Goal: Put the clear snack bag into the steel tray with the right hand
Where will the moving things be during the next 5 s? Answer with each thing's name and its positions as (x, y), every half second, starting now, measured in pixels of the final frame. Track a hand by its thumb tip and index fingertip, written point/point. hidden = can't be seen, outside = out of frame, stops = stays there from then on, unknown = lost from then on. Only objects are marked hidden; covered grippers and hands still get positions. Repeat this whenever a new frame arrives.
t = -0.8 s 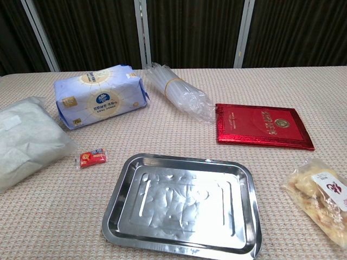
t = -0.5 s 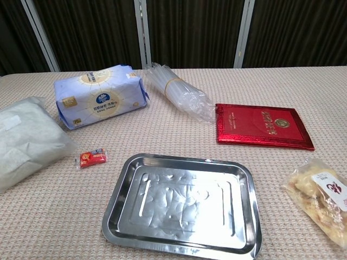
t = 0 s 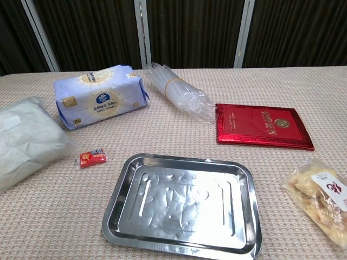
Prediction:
clear snack bag: (324, 200) (324, 200) (324, 200) (324, 200) (324, 200) (324, 199) (298, 168) (243, 167) (201, 181) (195, 190) (197, 194)
right robot hand: outside outside (346, 165)/(345, 94) (346, 206)/(304, 142) (346, 223)/(293, 167) (346, 212)/(292, 183) (323, 185)/(268, 155) (267, 186)/(217, 154) (228, 195)/(176, 146) (280, 175)/(229, 110) (338, 153)/(291, 84)

